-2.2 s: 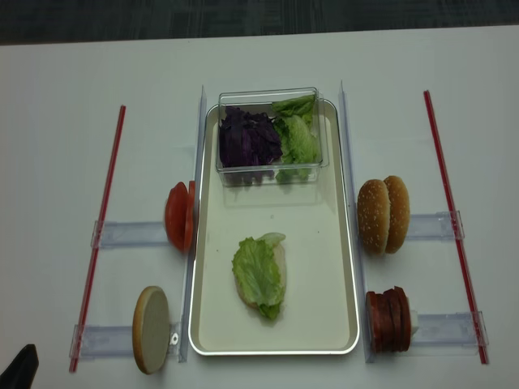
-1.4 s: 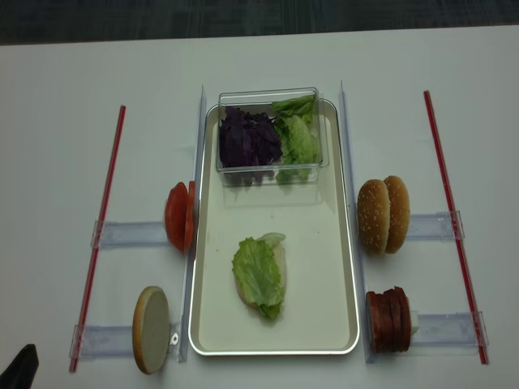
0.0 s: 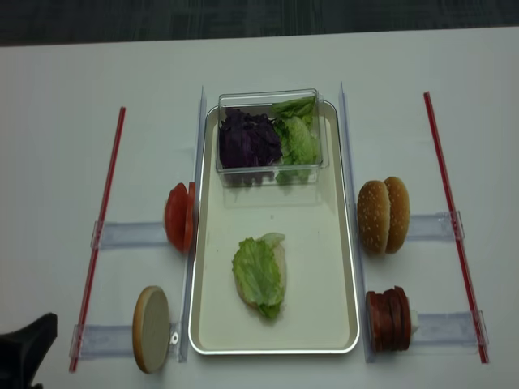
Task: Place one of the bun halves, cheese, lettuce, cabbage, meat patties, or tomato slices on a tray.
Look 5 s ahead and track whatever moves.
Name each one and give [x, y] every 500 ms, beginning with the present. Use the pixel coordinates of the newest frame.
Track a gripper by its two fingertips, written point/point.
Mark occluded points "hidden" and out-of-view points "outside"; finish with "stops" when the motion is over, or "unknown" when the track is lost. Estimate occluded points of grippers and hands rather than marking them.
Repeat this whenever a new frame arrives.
robot's left gripper: outside/[9, 328] [18, 243]/[69, 255] [94, 186]/[141, 196] [147, 172]/[179, 174] [160, 182]/[189, 183] [173, 187]/[200, 189] [177, 203]/[201, 206] [180, 209]/[202, 212] [181, 216]/[200, 219] [181, 217]/[194, 219] [183, 218]/[190, 219]

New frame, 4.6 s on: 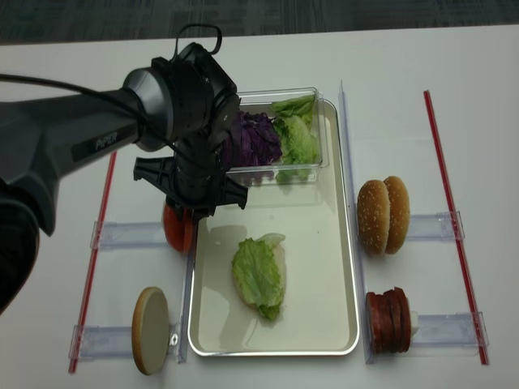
red tomato slice: [189, 216] [187, 218] [191, 218] [198, 218] [207, 224] [223, 247] [246, 261] [254, 270] [255, 267] [254, 254] [254, 251]
robot's left gripper: [182, 217]/[193, 219] [183, 218]/[189, 219] [183, 216]/[188, 217] [202, 200]/[207, 201] [213, 219]/[219, 220] [231, 238]/[236, 237] [266, 252]/[270, 250] [275, 266]/[278, 265] [275, 264]/[278, 263] [273, 249]/[276, 247] [273, 248]/[276, 246]

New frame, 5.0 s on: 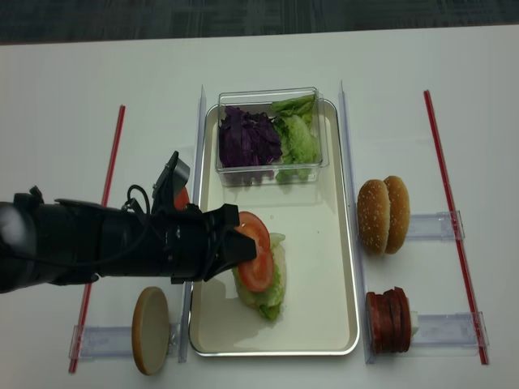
red tomato slice: [254, 251] [254, 251] [256, 257] [259, 264] [257, 269] [258, 266] [261, 267] [262, 270] stops
robot's left gripper: [273, 248]/[276, 246] [273, 247]/[276, 245] [275, 249]/[277, 248] [280, 264]/[282, 263] [274, 266]/[288, 260] [278, 265]/[298, 255] [282, 262]/[303, 252] [278, 263]/[299, 253] [265, 271]/[289, 264] [258, 264]/[285, 257] [216, 263]/[247, 262]

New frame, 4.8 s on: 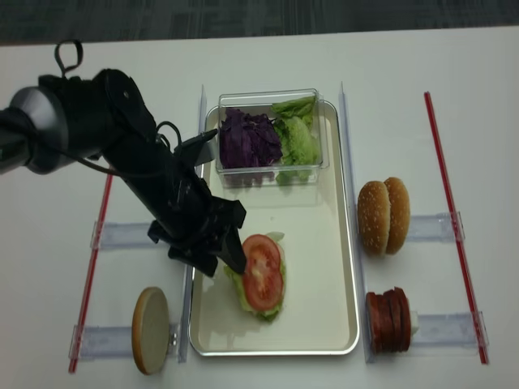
robot's left gripper: [232, 270]/[261, 267] [190, 220]/[222, 220] [132, 178]/[163, 185] [95, 162]/[129, 170] [59, 232]/[95, 243] [40, 300]/[75, 312] [22, 332]/[58, 346] outside/[36, 347] outside/[4, 358] outside/[6, 372] outside/[16, 384]

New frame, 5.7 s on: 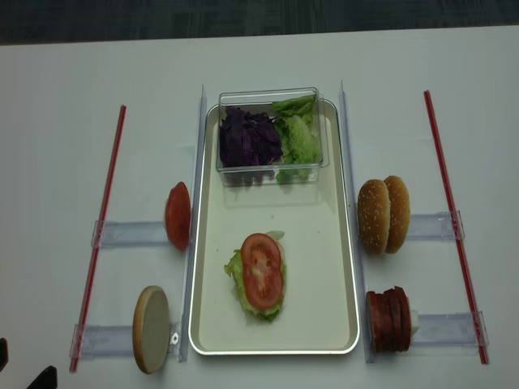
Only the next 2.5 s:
robot's left gripper: outside/[11, 380] outside outside stops

